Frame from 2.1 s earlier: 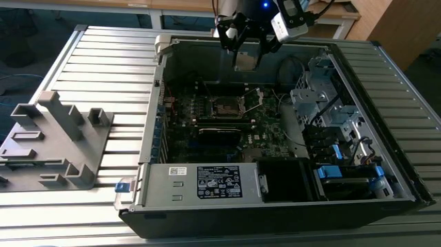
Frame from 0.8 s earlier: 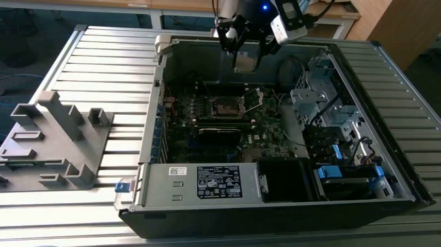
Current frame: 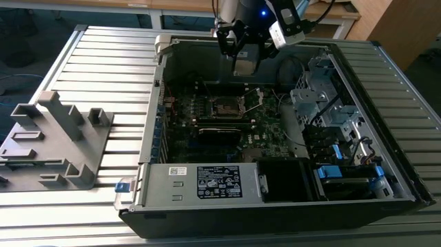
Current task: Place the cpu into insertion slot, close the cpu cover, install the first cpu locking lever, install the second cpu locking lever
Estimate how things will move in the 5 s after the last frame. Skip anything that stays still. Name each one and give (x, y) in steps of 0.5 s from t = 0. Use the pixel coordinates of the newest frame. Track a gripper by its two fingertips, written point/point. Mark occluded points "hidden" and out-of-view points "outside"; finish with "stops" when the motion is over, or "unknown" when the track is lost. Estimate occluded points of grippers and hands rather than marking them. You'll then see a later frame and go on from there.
silver CPU chip: (244, 68) (243, 70) (243, 72) (242, 74) (242, 75) (241, 76) (240, 77) (239, 78) stops
gripper: (253, 70)/(234, 70) (253, 72)/(234, 72) (252, 74)/(234, 74) (252, 76)/(234, 76) (252, 77)/(234, 76) (251, 77)/(233, 77) (249, 79)/(231, 78) (248, 80)/(230, 80) stops

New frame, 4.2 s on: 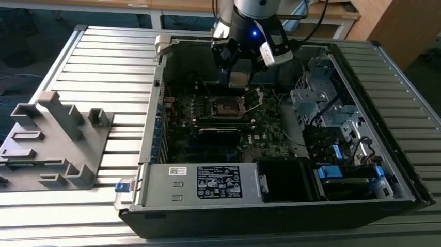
silver CPU chip: (238, 80) (238, 81) (238, 82) (238, 82) (238, 83) (238, 83) (238, 85) (237, 88) stops
gripper: (248, 82)/(230, 81) (248, 82)/(230, 82) (248, 82)/(230, 82) (248, 82)/(230, 82) (247, 83)/(230, 83) (247, 84)/(230, 84) (247, 86)/(229, 86) (247, 88)/(229, 88) stops

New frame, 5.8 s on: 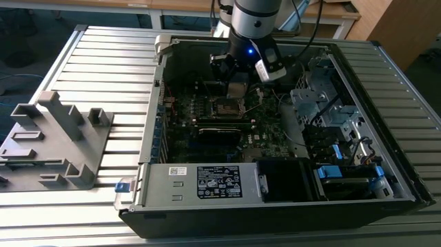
silver CPU chip: (236, 91) (236, 91) (236, 92) (236, 93) (235, 94) (234, 95) (233, 96) (233, 97) stops
gripper: (246, 91)/(229, 91) (246, 92)/(229, 92) (246, 93)/(229, 93) (245, 93)/(229, 93) (245, 94)/(228, 94) (244, 96)/(227, 95) (243, 97)/(226, 97) stops

